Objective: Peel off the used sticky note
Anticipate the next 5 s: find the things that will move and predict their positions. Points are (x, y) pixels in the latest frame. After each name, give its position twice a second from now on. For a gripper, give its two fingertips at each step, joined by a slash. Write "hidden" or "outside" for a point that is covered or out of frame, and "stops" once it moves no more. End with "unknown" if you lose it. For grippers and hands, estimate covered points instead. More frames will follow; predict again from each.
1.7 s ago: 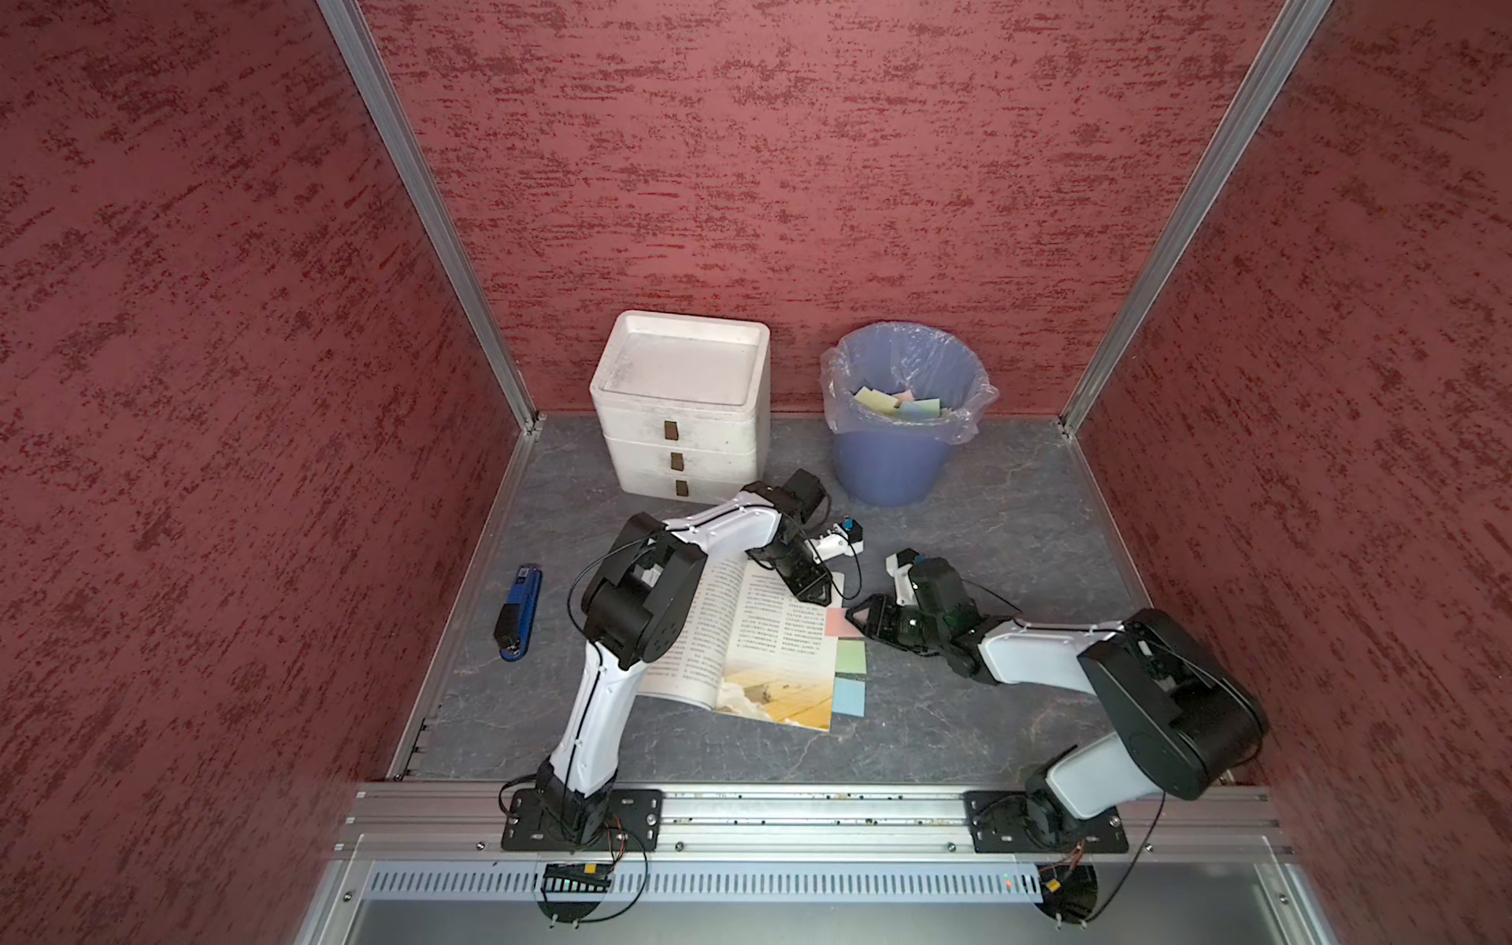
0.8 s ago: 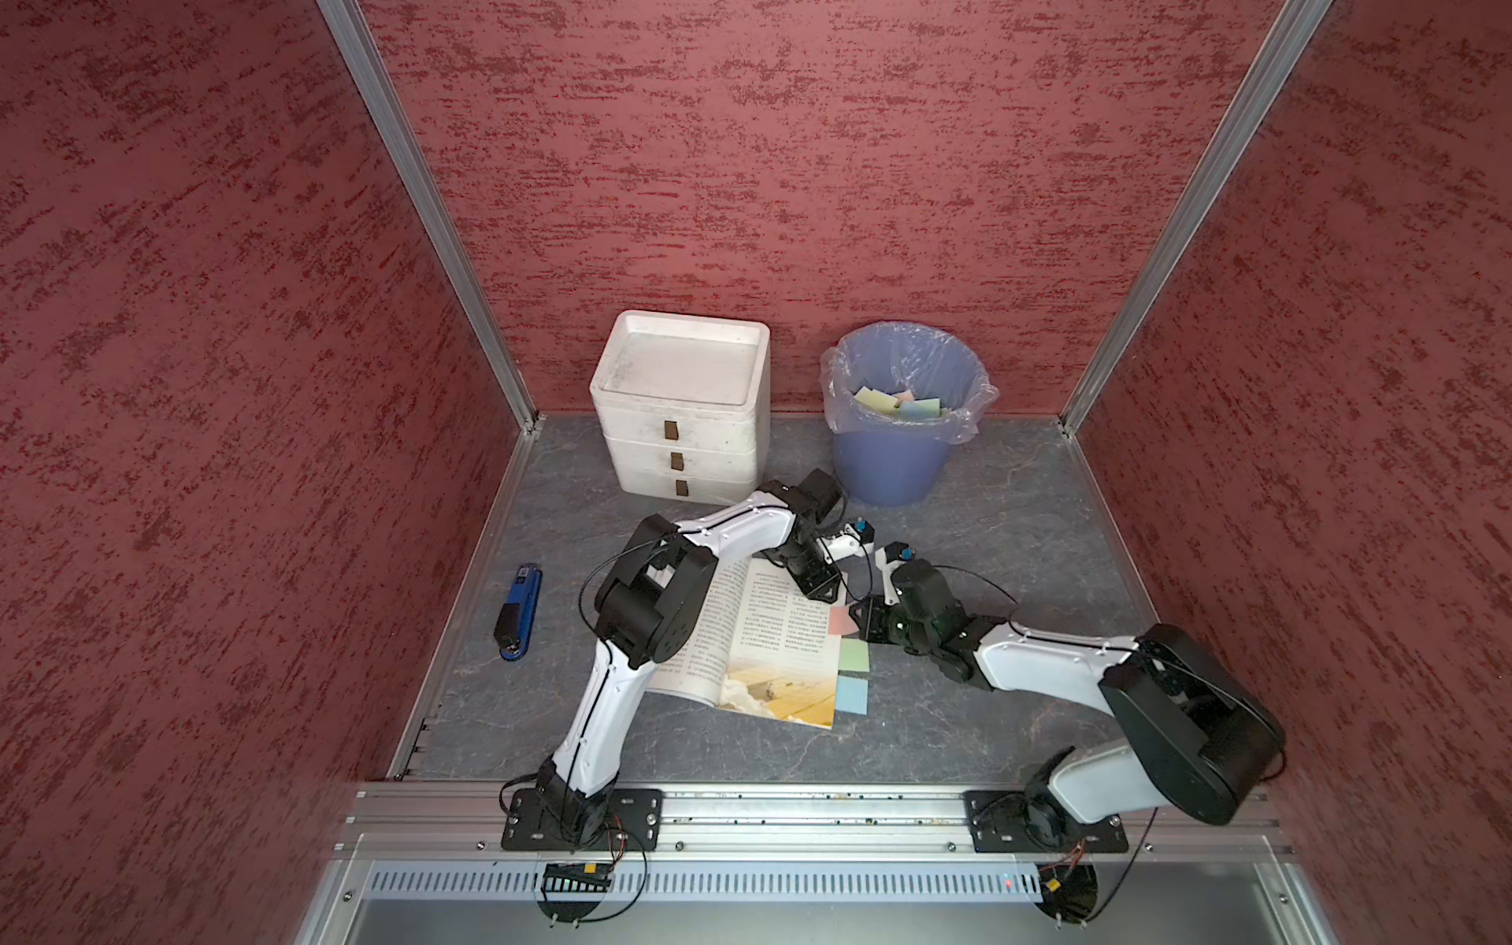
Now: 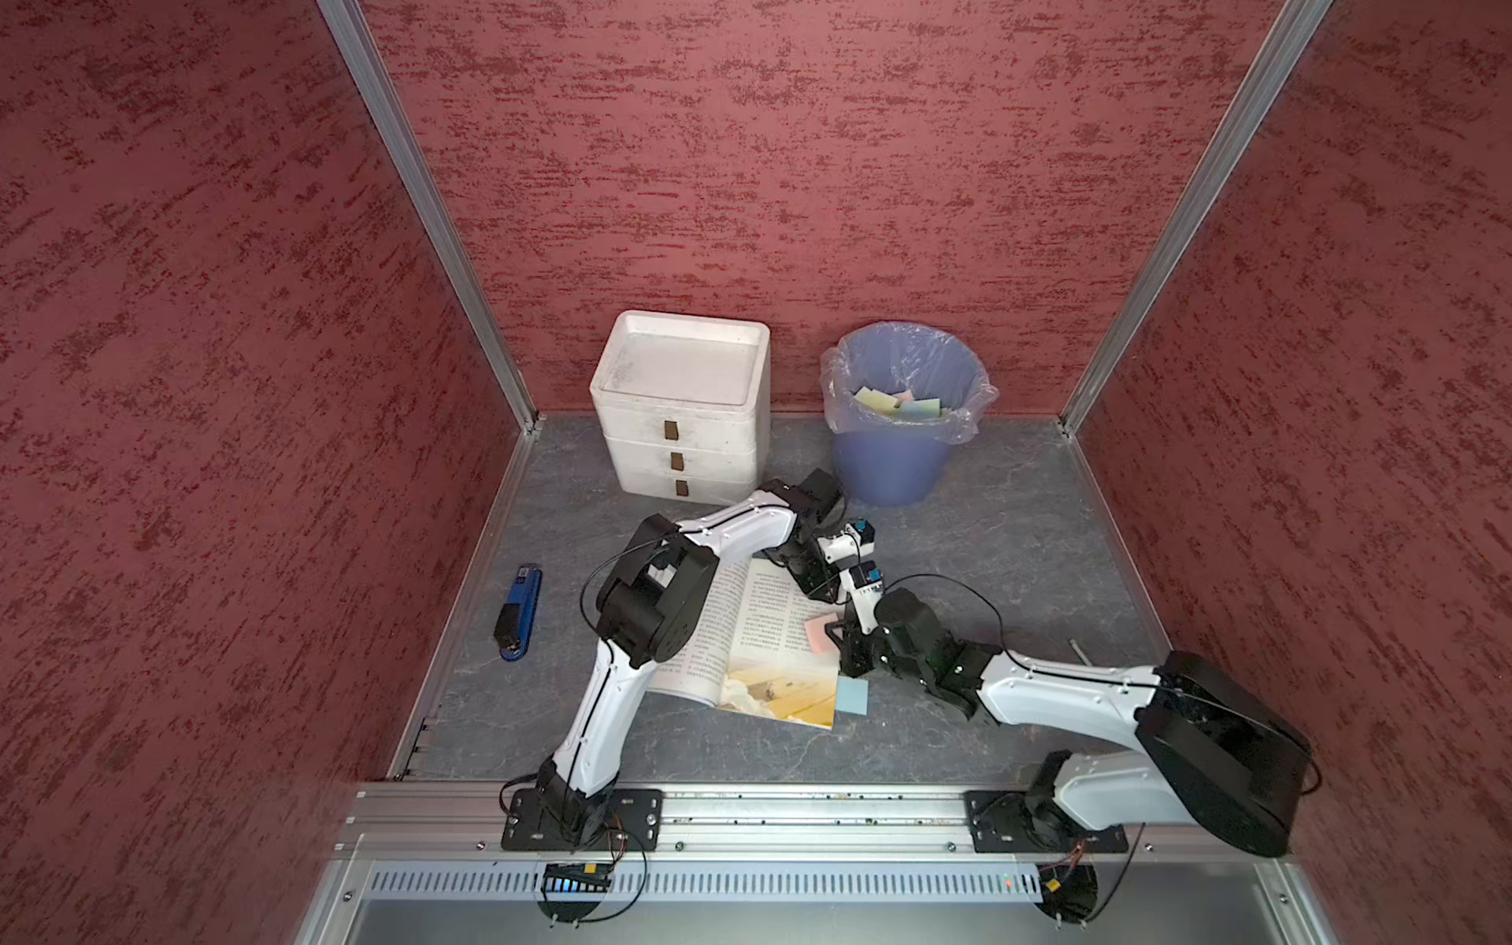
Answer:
pink sticky note: (822, 633) (860, 598) (919, 413) hidden hidden hidden (903, 399) stops
robot's left gripper: (826, 592)/(832, 600) (793, 563)/(807, 579) (671, 571)/(702, 592) (662, 594)/(691, 618) (654, 591)/(682, 615) (645, 596)/(670, 616) (650, 641)/(669, 656) stops
robot's right gripper: (826, 630)/(828, 629) (865, 595)/(867, 594) (928, 409)/(931, 409) (904, 340)/(907, 341) (887, 352)/(935, 355) (889, 443)/(938, 449) (841, 620)/(880, 627) (803, 646)/(839, 655) (809, 640)/(844, 650) (814, 649)/(851, 659) (806, 652)/(842, 660)

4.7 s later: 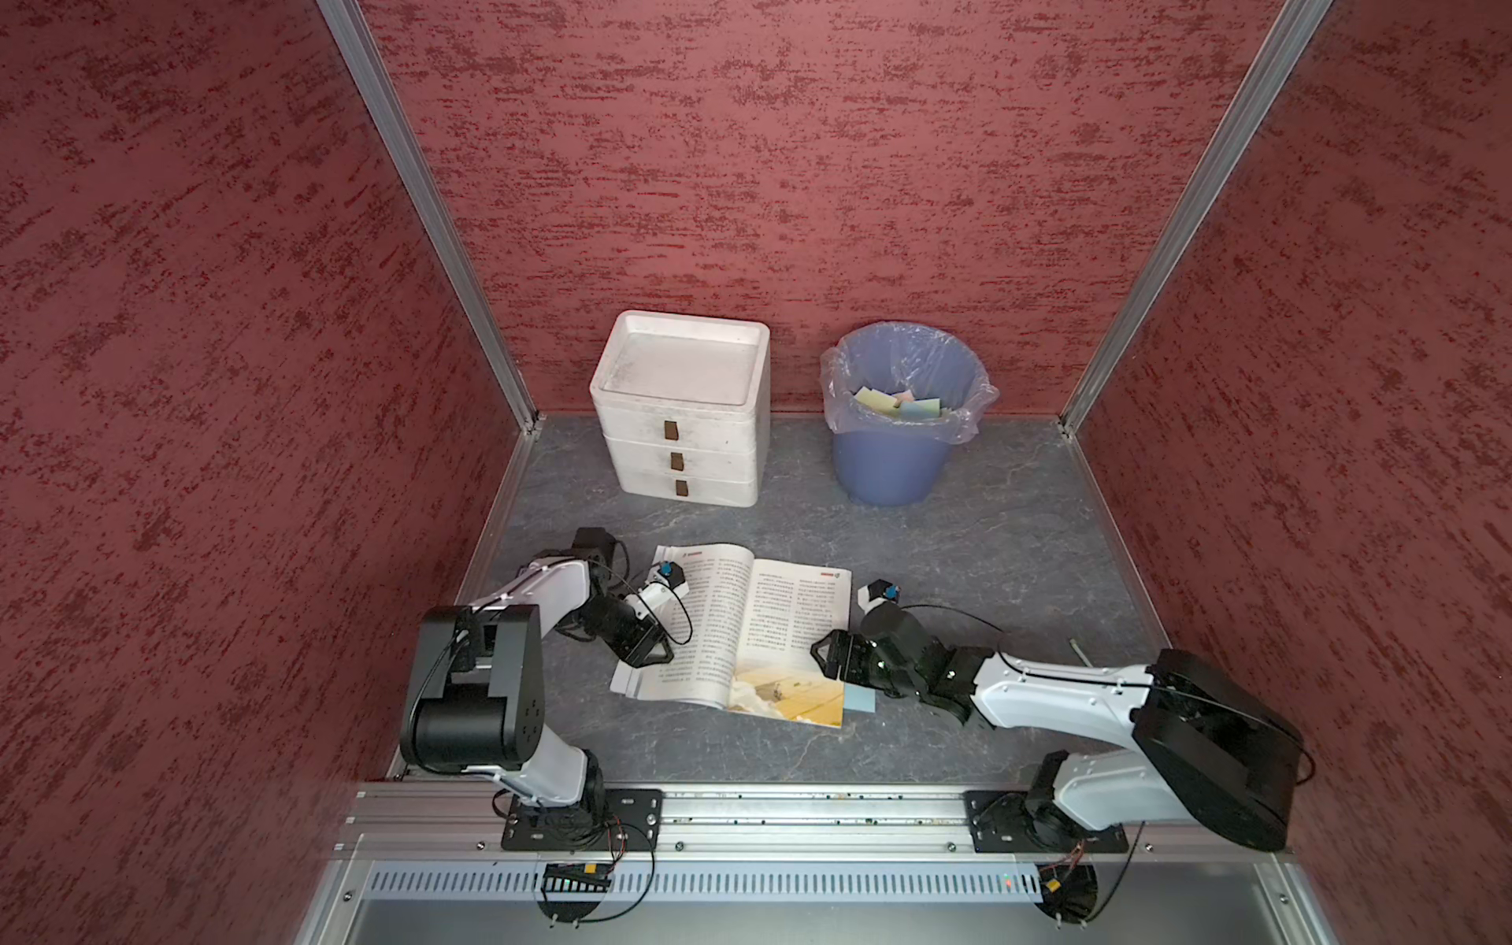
robot's left gripper: (655, 645)/(669, 660) (655, 645)/(669, 660) (655, 645)/(670, 660) (655, 645)/(670, 660) (653, 645)/(667, 659) (602, 622)/(618, 631) (581, 600)/(597, 608) (698, 579)/(716, 604) (781, 597)/(800, 622) (814, 597)/(829, 618) (826, 587)/(840, 608)
robot's right gripper: (813, 650)/(850, 659) (805, 653)/(840, 660) (791, 651)/(825, 657) (773, 644)/(806, 647) (746, 639)/(779, 639) (673, 644)/(712, 632) (650, 643)/(687, 628) (817, 622)/(855, 627) (858, 649)/(888, 658) (848, 644)/(860, 646) (849, 640)/(854, 640)

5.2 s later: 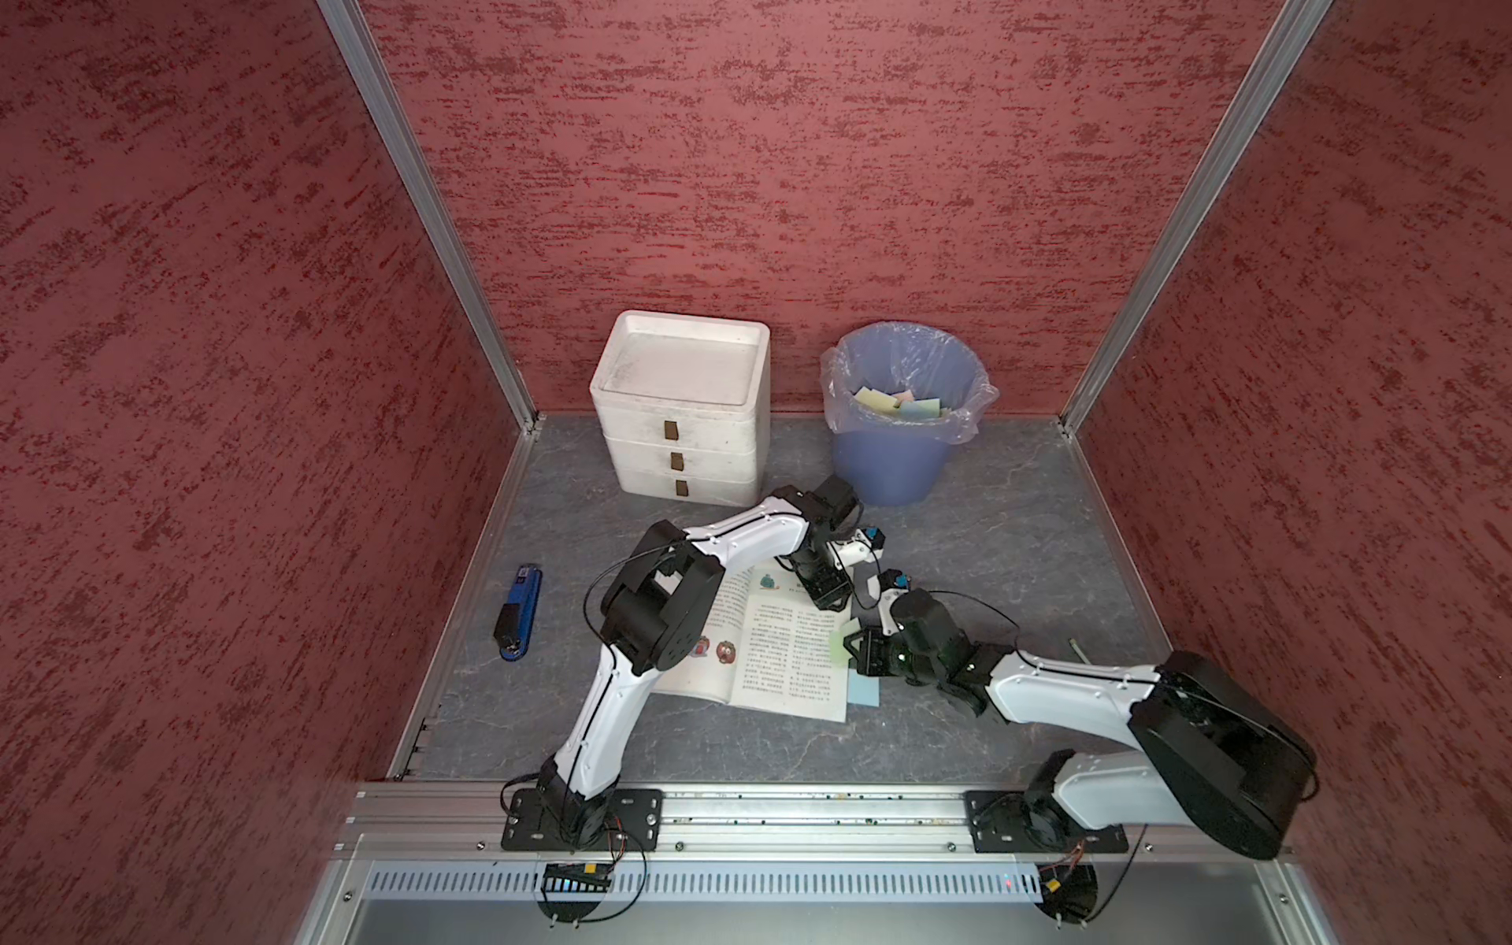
green sticky note: (848, 643) (839, 640) (845, 635) (902, 518) (925, 380) (907, 404) stops
robot's left gripper: (827, 587)/(840, 608) (826, 587)/(839, 609) (820, 586)/(835, 609) (727, 556)/(752, 586) (652, 599)/(682, 623) (652, 612)/(681, 637) (643, 611)/(671, 635) (637, 630)/(663, 651) (654, 644)/(677, 669) stops
robot's right gripper: (844, 643)/(847, 643) (834, 648)/(836, 648) (843, 653)/(845, 652) (921, 506)/(924, 505) (937, 368)/(940, 369) (900, 348)/(913, 351) (888, 350)/(938, 358) (853, 501)/(913, 504) (838, 651)/(890, 662) (815, 666)/(861, 681) (812, 666)/(855, 681)

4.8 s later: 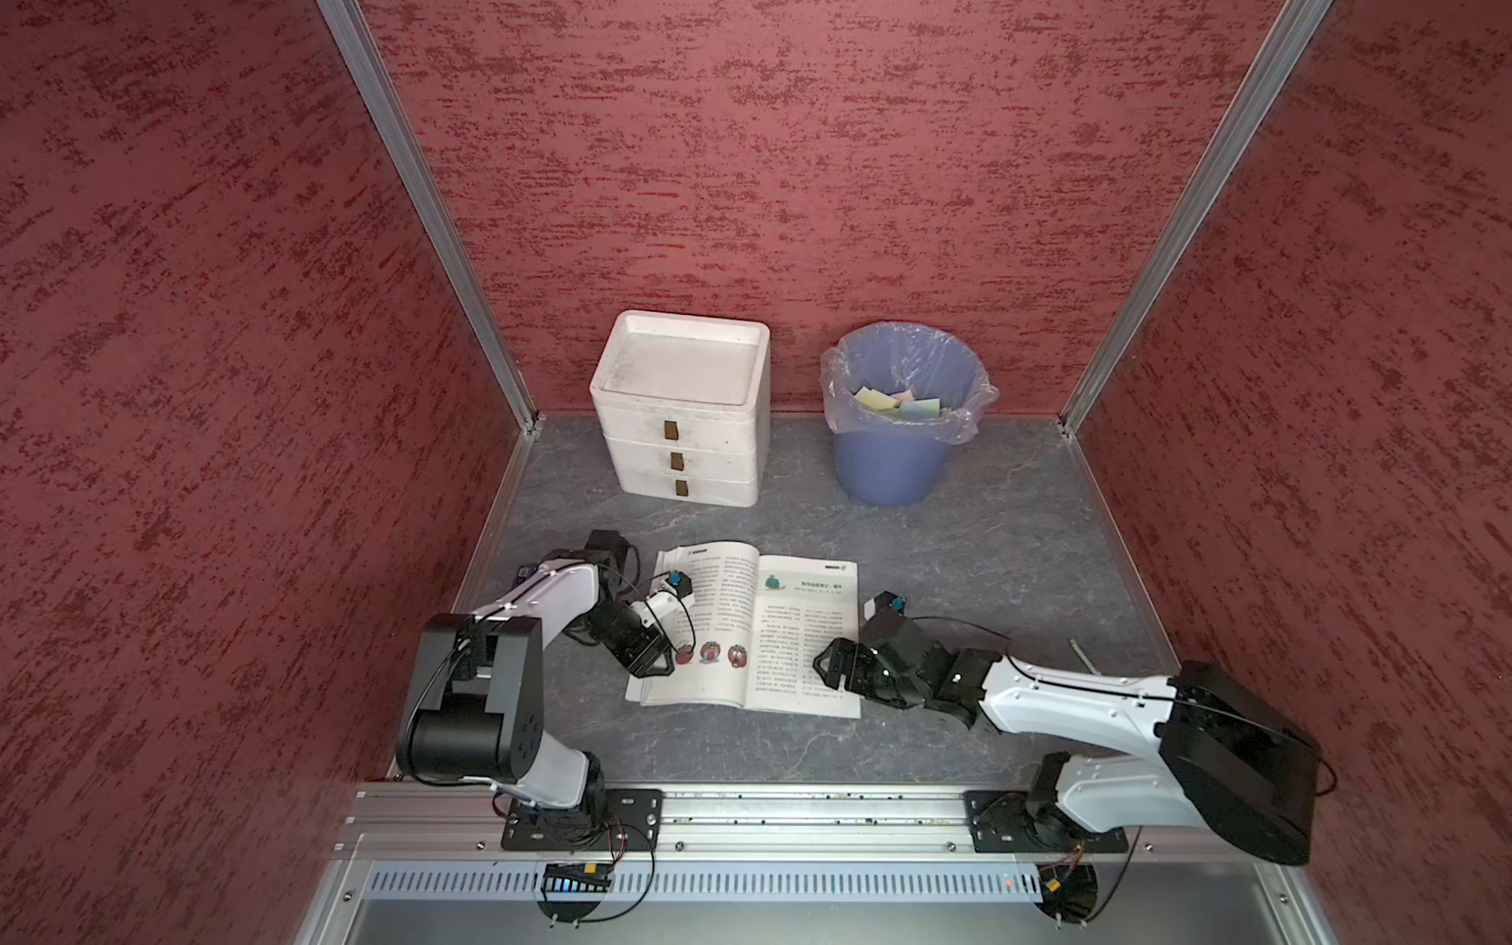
robot's left gripper: (653, 654)/(669, 672) (654, 655)/(670, 673) (655, 656)/(668, 671) (655, 656)/(668, 671) (656, 656)/(668, 669) (657, 656)/(667, 668) (657, 656)/(666, 667) (658, 656)/(667, 666) (659, 656)/(668, 666) (656, 655)/(665, 664) (615, 621)/(625, 628)
robot's right gripper: (814, 666)/(859, 681) (805, 666)/(847, 682) (797, 664)/(835, 681) (795, 661)/(833, 678) (838, 678)/(883, 695) (827, 676)/(870, 689) (818, 673)/(863, 685) (804, 666)/(845, 679) (789, 665)/(828, 676) (699, 645)/(739, 642) (678, 660)/(722, 652)

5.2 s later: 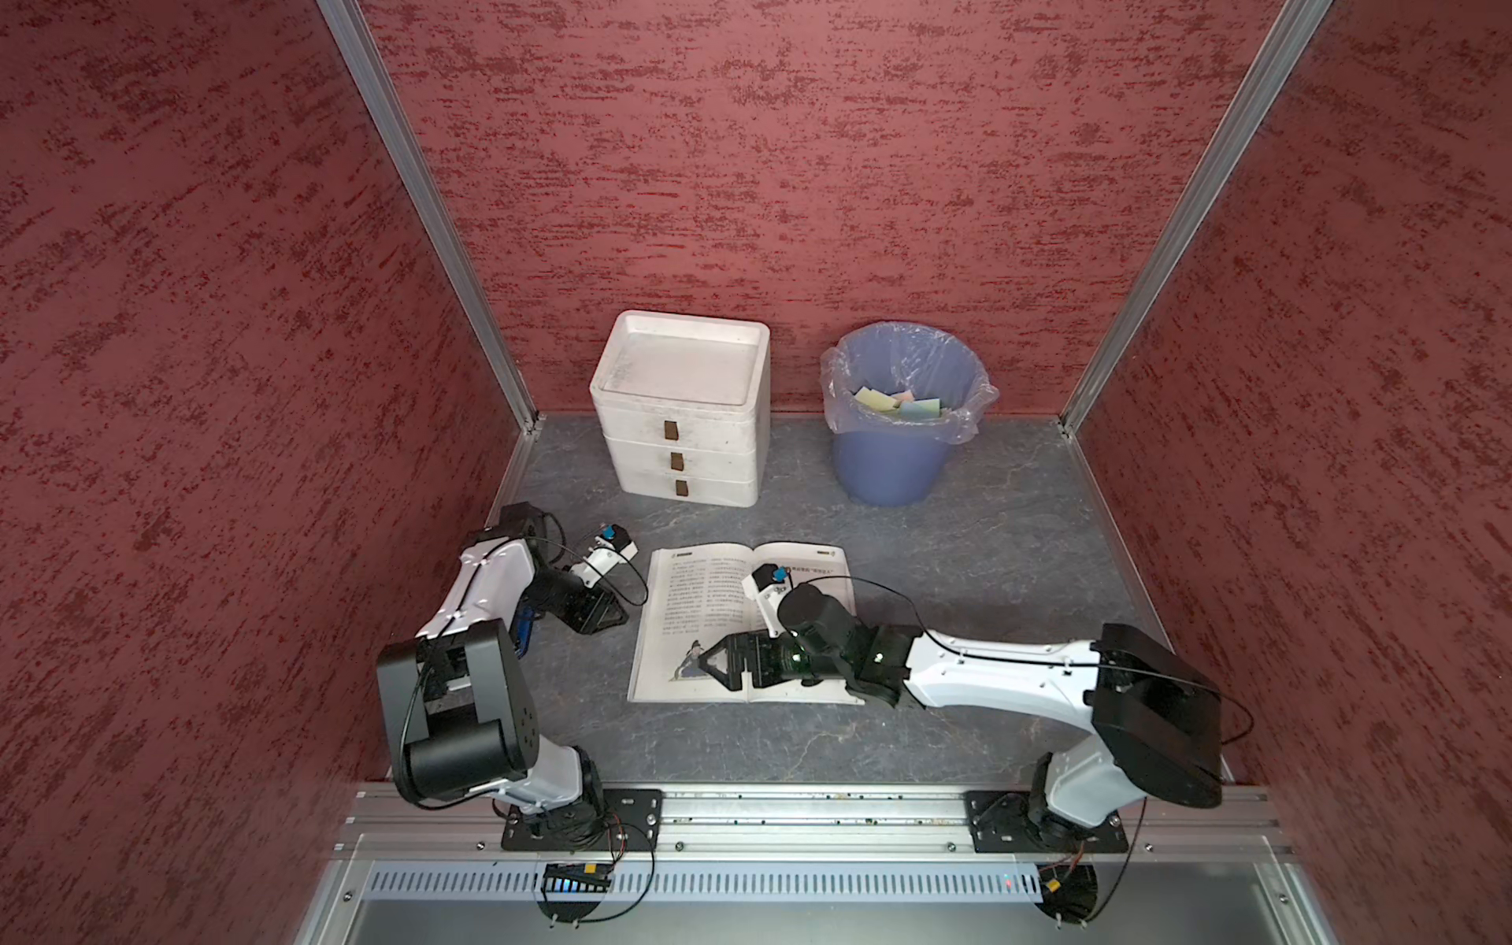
robot's left gripper: (615, 613)/(626, 620) (648, 649)/(657, 658) (648, 649)/(657, 657) (648, 649)/(657, 656) (648, 649)/(656, 655) (600, 603)/(609, 608) (610, 591)/(620, 597) (682, 611)/(691, 621) (686, 616)/(695, 625) (703, 623)/(711, 634) (748, 621)/(755, 633)
robot's right gripper: (702, 658)/(746, 650) (816, 659)/(860, 667) (814, 658)/(857, 669) (802, 655)/(842, 666) (766, 641)/(803, 647) (678, 650)/(720, 644) (744, 651)/(789, 645) (853, 642)/(894, 657) (843, 635)/(868, 653) (849, 635)/(866, 650) (861, 647)/(874, 657)

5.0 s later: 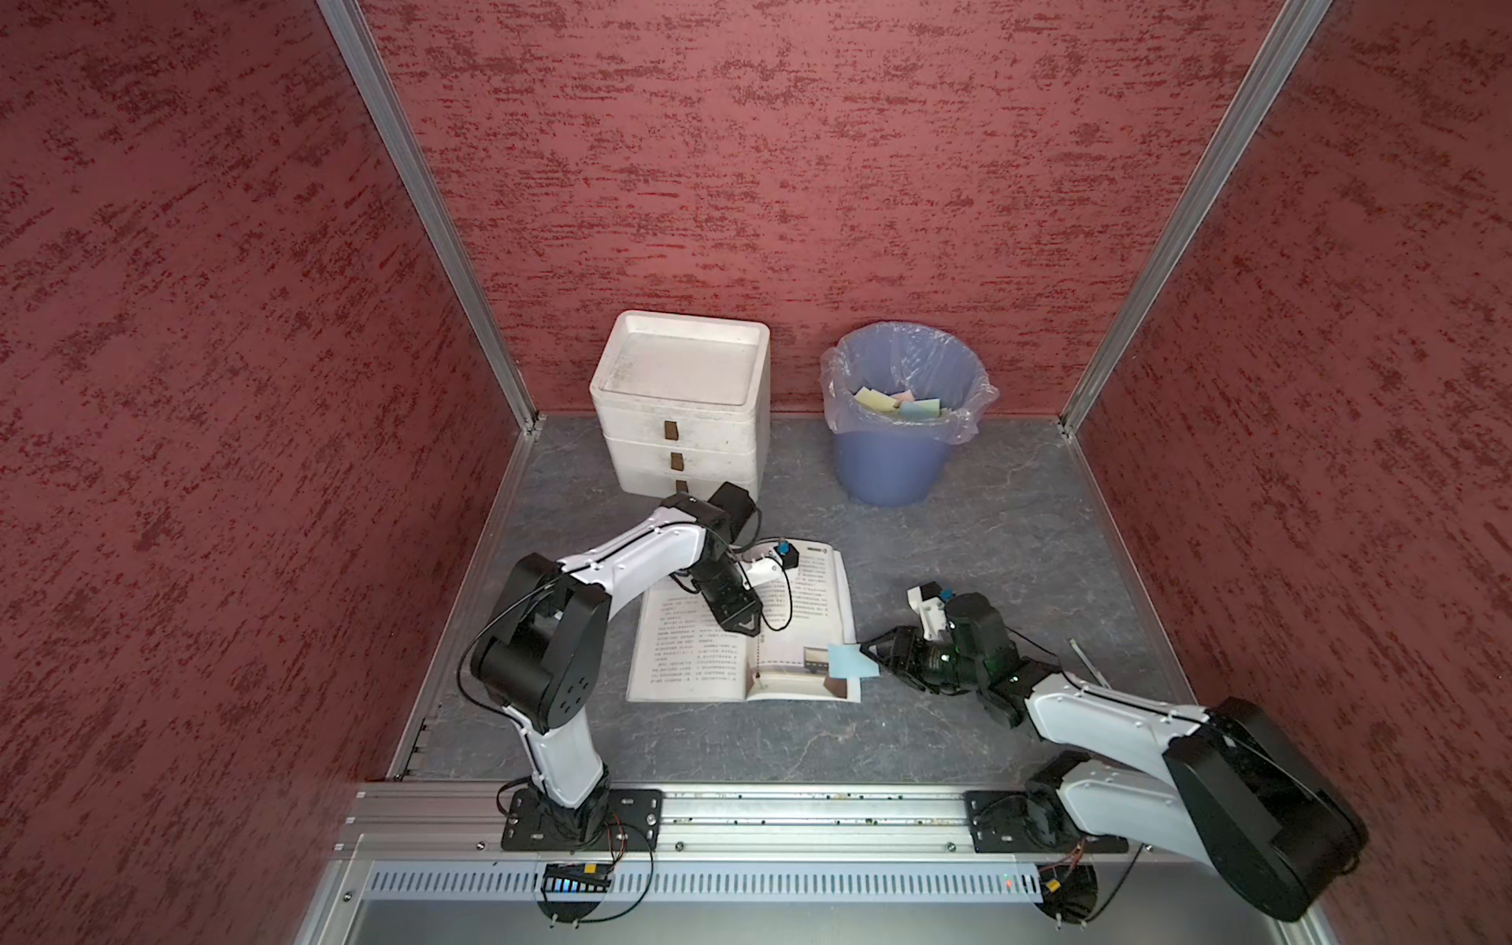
blue sticky note: (853, 661) (853, 661) (852, 660) (845, 666) (834, 668) (834, 644) (892, 454) (904, 380) (907, 406) hidden (912, 406)
robot's left gripper: (748, 621)/(755, 633) (793, 615)/(799, 627) (812, 613)/(818, 624) (815, 617)/(821, 627) (815, 617)/(820, 626) (810, 614)/(817, 625) (719, 549)/(750, 586) (622, 562)/(666, 583) (624, 574)/(664, 593) (631, 590)/(668, 609) (650, 612)/(680, 633)
robot's right gripper: (861, 647)/(874, 657) (864, 655)/(868, 658) (861, 657)/(863, 658) (850, 668)/(852, 668) (838, 682)/(840, 681) (843, 649)/(845, 648) (920, 427)/(923, 427) (908, 370)/(910, 371) (890, 345)/(948, 359) (907, 378)/(976, 384) (889, 558)/(946, 568)

